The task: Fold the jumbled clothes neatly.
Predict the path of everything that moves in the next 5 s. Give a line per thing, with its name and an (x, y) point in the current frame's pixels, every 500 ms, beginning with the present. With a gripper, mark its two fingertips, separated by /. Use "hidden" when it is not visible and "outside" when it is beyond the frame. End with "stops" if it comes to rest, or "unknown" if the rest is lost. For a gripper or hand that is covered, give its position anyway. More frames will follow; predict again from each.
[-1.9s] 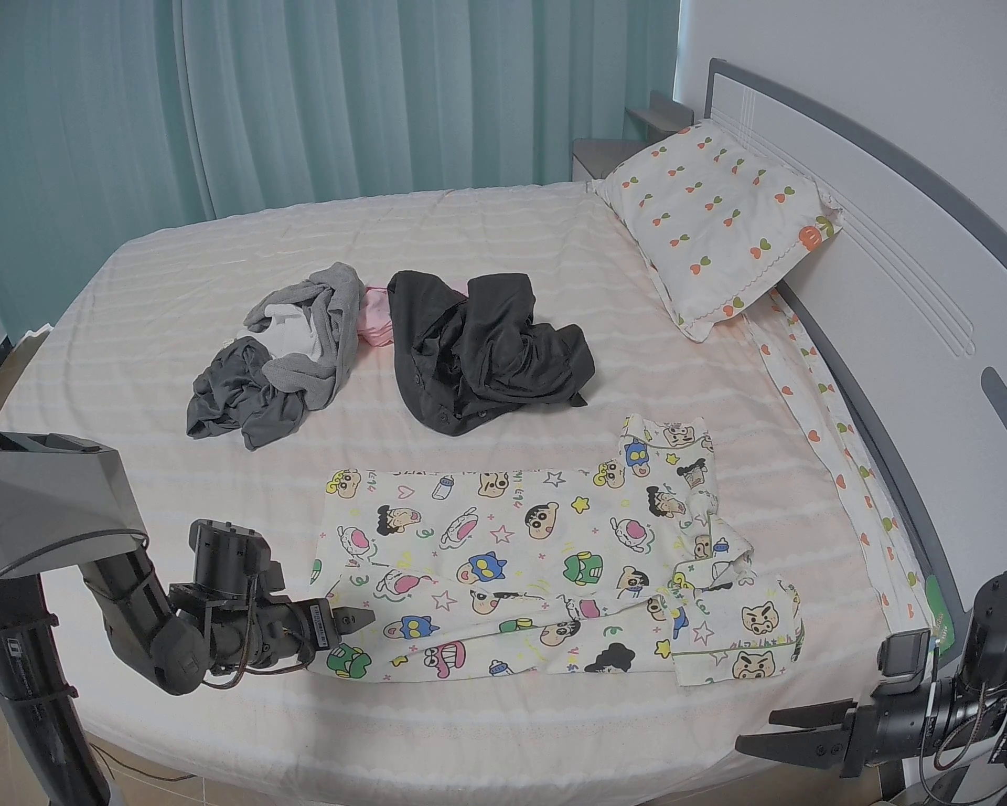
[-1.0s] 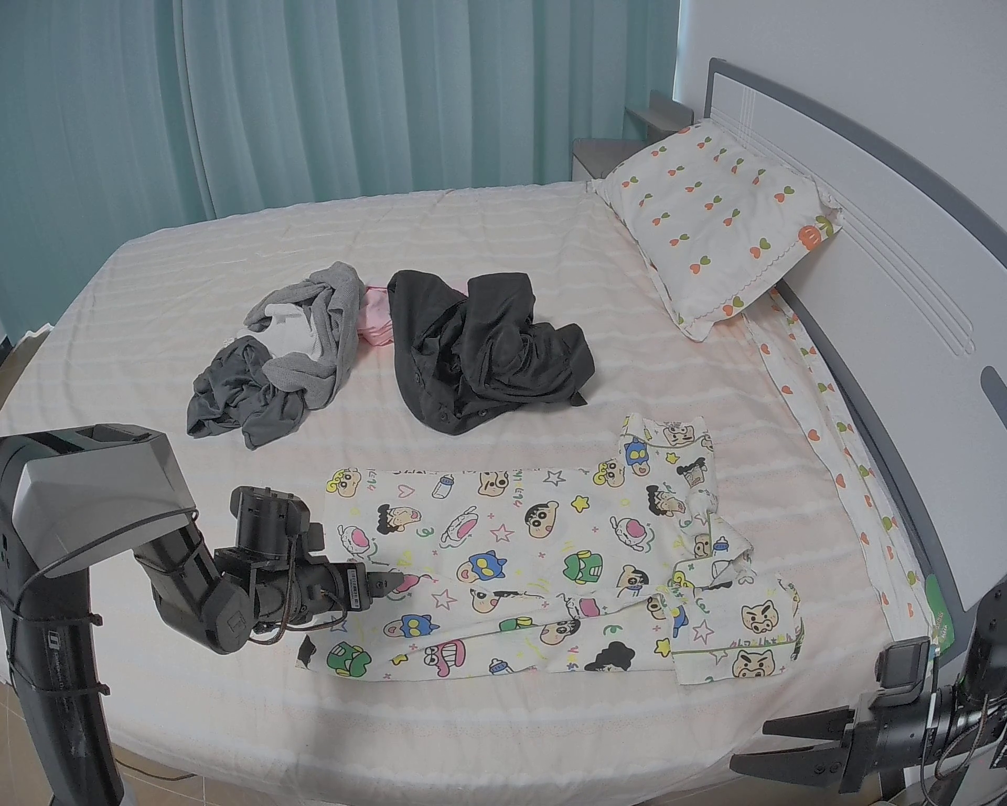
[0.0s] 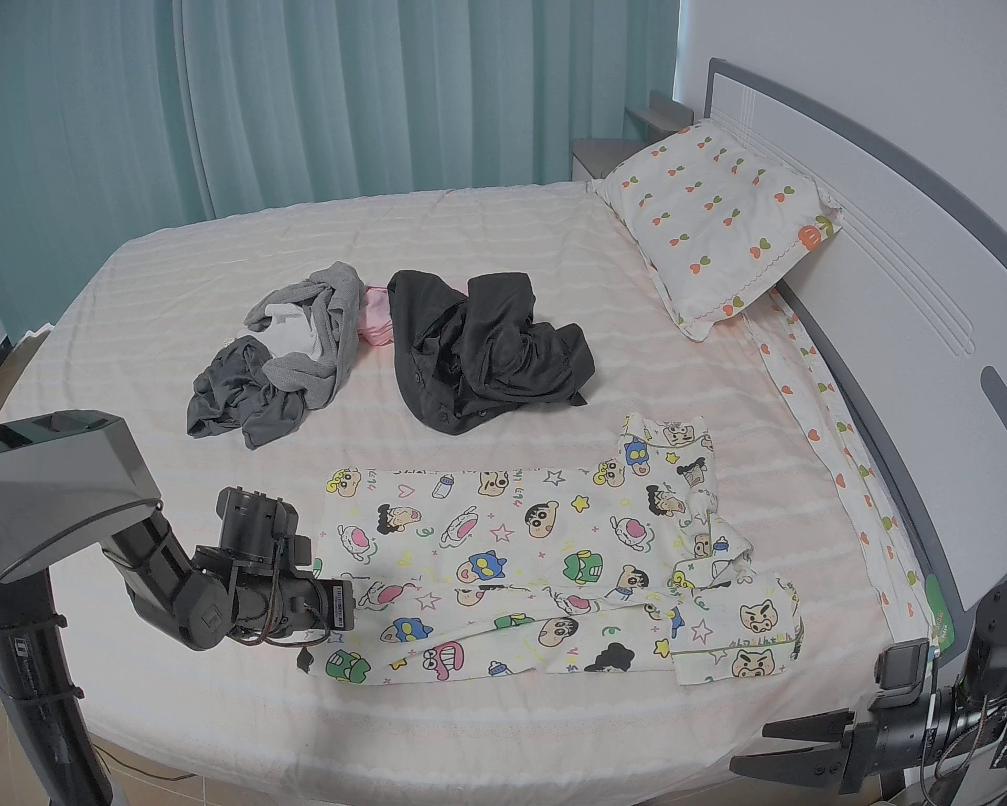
robot's left gripper: (350, 602)/(353, 602) (329, 613)/(332, 613) (315, 633)/(318, 634) (313, 629)/(316, 629) (281, 627)/(345, 628) (273, 640)/(335, 624) (259, 703)/(293, 668) (260, 719)/(283, 679) (260, 725)/(284, 688) stops
robot's right gripper: (733, 763)/(765, 730) (733, 765)/(766, 733) (732, 766)/(765, 734) (731, 767)/(765, 735) (730, 767)/(764, 736) (760, 678)/(795, 670) (758, 601)/(805, 590) (735, 583)/(780, 564) (727, 591)/(769, 571) (725, 587)/(766, 568) (745, 588)/(747, 587)

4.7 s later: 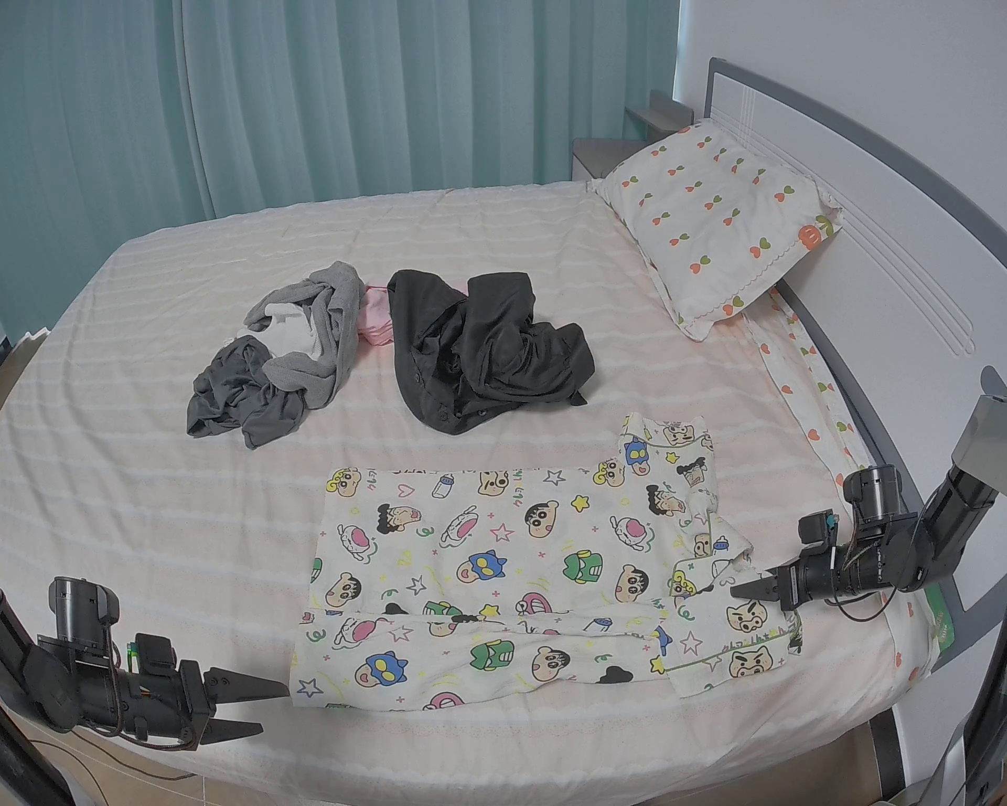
white cartoon-print pajama shirt: (544, 581) (545, 578) (546, 576) (546, 579) (547, 590) (548, 604) stops
robot's left gripper: (261, 727)/(285, 691) (261, 728)/(285, 691) (261, 728)/(285, 691) (261, 727)/(285, 690) (260, 722)/(284, 686) (258, 712)/(283, 678) (240, 616)/(282, 578) (297, 575)/(348, 538) (308, 541)/(356, 503) (311, 508)/(360, 476) (322, 518)/(371, 489)
robot's right gripper: (732, 590)/(758, 577) (747, 584)/(749, 583) (758, 553)/(759, 552) (740, 563)/(774, 559) (770, 555)/(805, 555) (776, 552)/(810, 550) (775, 551)/(810, 548) (779, 569)/(811, 568) (769, 576)/(801, 573) (756, 583)/(789, 576) (750, 593)/(785, 585)

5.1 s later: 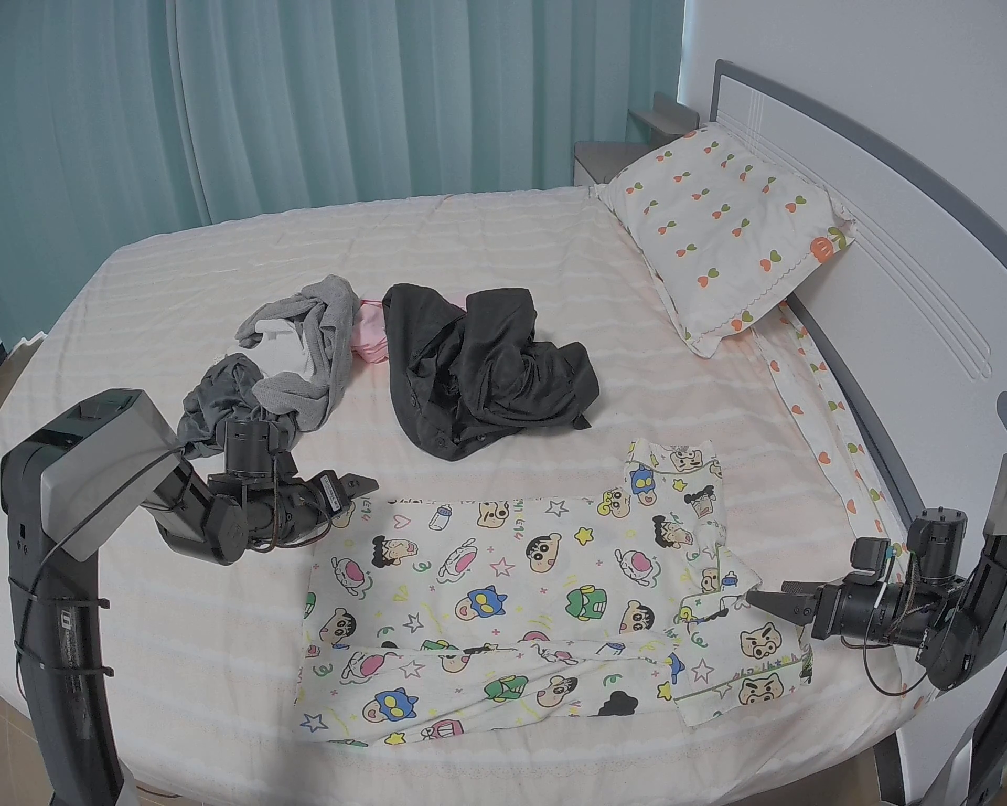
robot's left gripper: (325, 516)/(374, 487) (356, 506)/(363, 502) (344, 488)/(346, 487) (339, 481)/(342, 480) (339, 485)/(341, 484) (342, 493)/(344, 491) (339, 476)/(342, 475) (340, 472)/(343, 470) (342, 472)/(345, 471) (347, 478)/(350, 476) (343, 465)/(346, 463)
robot's right gripper: (749, 595)/(784, 587) (745, 560)/(780, 554) (720, 477)/(764, 486) (685, 469)/(732, 481) (666, 476)/(700, 486) (691, 461)/(693, 462) (708, 430)/(710, 431) (697, 455)/(709, 462) (687, 464)/(723, 487) (680, 480)/(694, 487) (704, 458)/(706, 460)

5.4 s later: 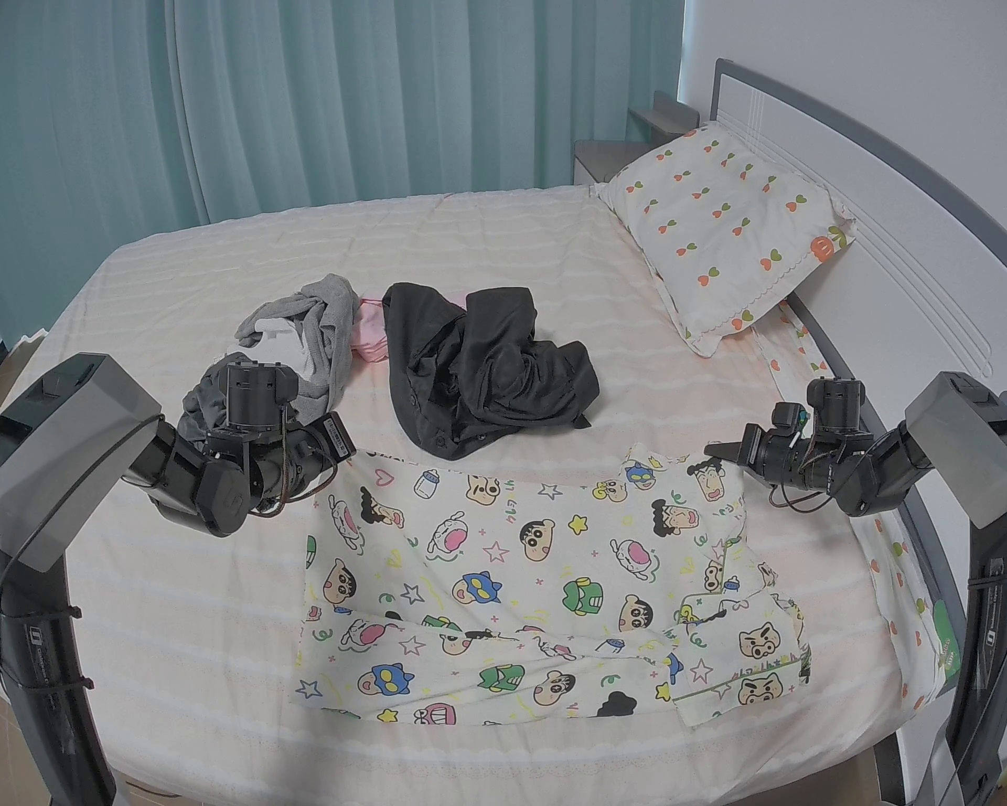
white cartoon-print pajama shirt: (546, 587) (545, 589) (545, 591) (546, 594) (546, 601) (547, 613) (551, 629) (555, 635) stops
robot's left gripper: (338, 443)/(340, 442) (335, 446)/(338, 445) (343, 449)/(346, 447) (348, 455)/(351, 454) (338, 462)/(341, 461) (325, 489)/(328, 488) (318, 531)/(321, 530) (327, 593)/(330, 592) (296, 625)/(367, 619) (276, 639)/(331, 602) (256, 650)/(276, 582)
robot's right gripper: (707, 451)/(708, 452) (697, 455)/(724, 476) (693, 474)/(722, 496) (684, 504)/(688, 506) (705, 503)/(706, 503) (713, 531)/(715, 531) (722, 563)/(723, 563) (728, 603)/(729, 602) (725, 632)/(752, 615) (781, 611)/(808, 600) (830, 599)/(853, 593)

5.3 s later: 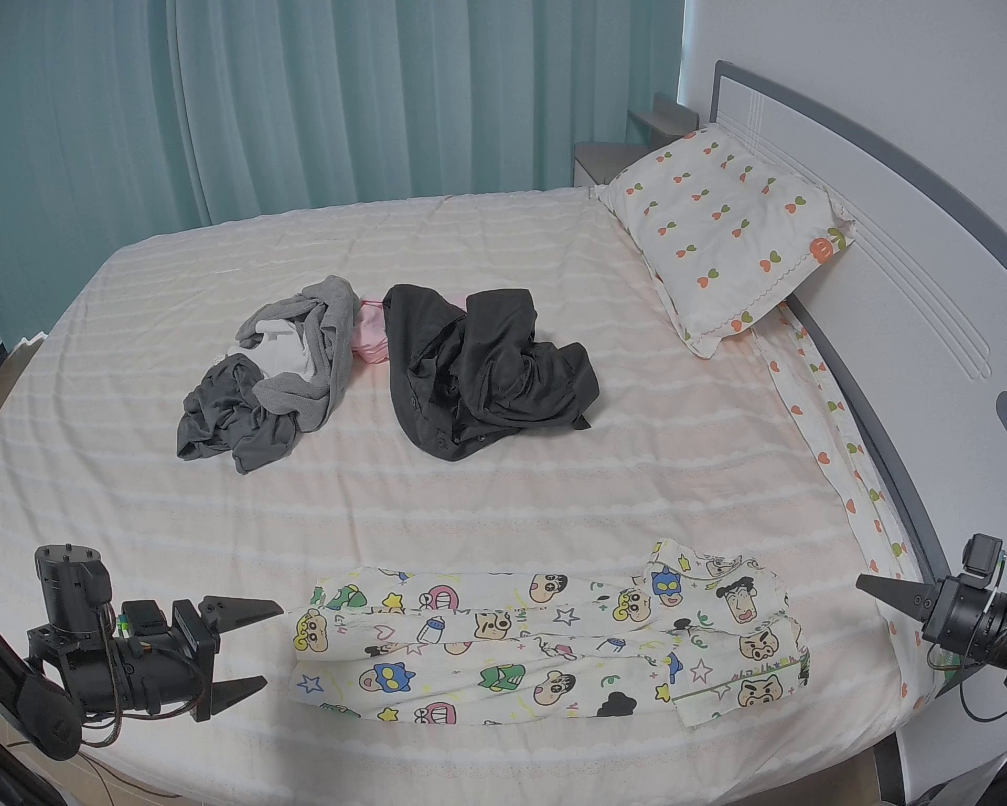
white cartoon-print pajama shirt: (559, 641) (558, 634) (557, 606) (557, 598) (557, 605) (559, 633) stops
robot's left gripper: (264, 678)/(278, 610) (267, 692)/(283, 626) (266, 687)/(283, 622) (283, 669)/(302, 607) (290, 673)/(311, 613) (291, 679)/(312, 619) (292, 682)/(315, 623) stops
robot's right gripper: (861, 580)/(876, 589) (857, 585)/(882, 589) (838, 615)/(869, 607) (827, 633)/(859, 623) (816, 649)/(849, 636) (801, 578)/(836, 582) (732, 503)/(782, 518) (717, 547)/(768, 551) (691, 556)/(739, 570) (709, 560)/(711, 561) (717, 539)/(719, 540)

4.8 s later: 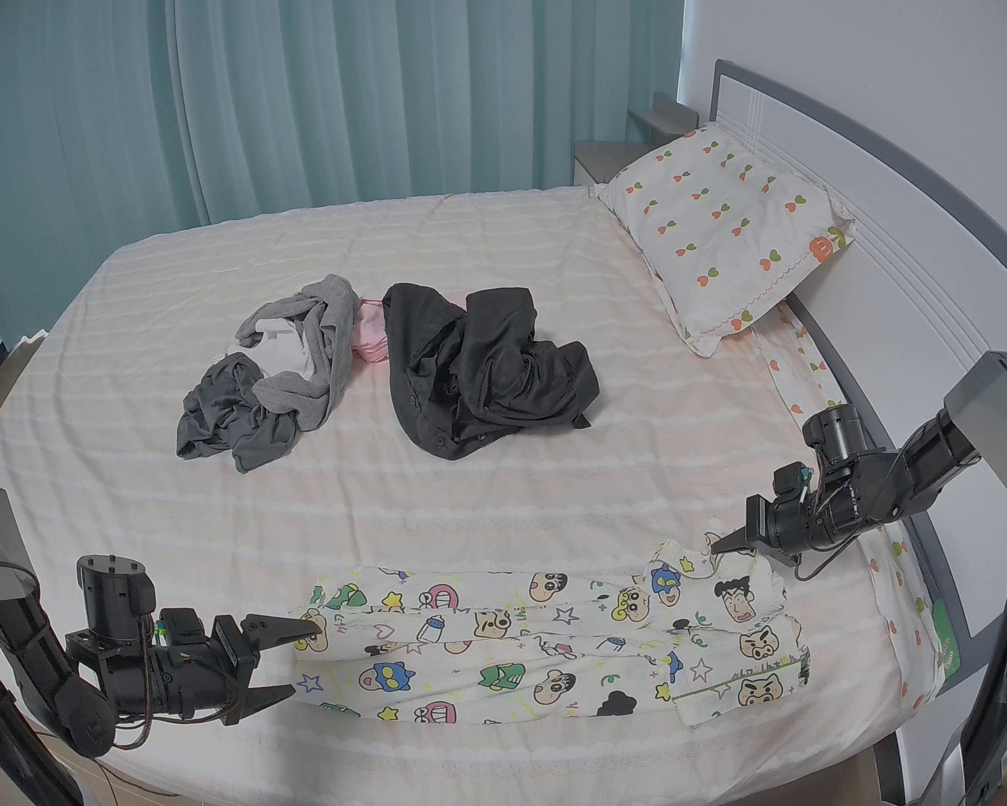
robot's right gripper: (713, 550)/(715, 551) (723, 542)/(724, 543) (731, 592)/(732, 593) (749, 599)/(752, 600) (743, 571)/(789, 580) (715, 516)/(765, 532) (685, 608)/(736, 620) (690, 586)/(741, 597) (695, 589)/(746, 567) (675, 599)/(720, 575) (690, 582)/(693, 581)

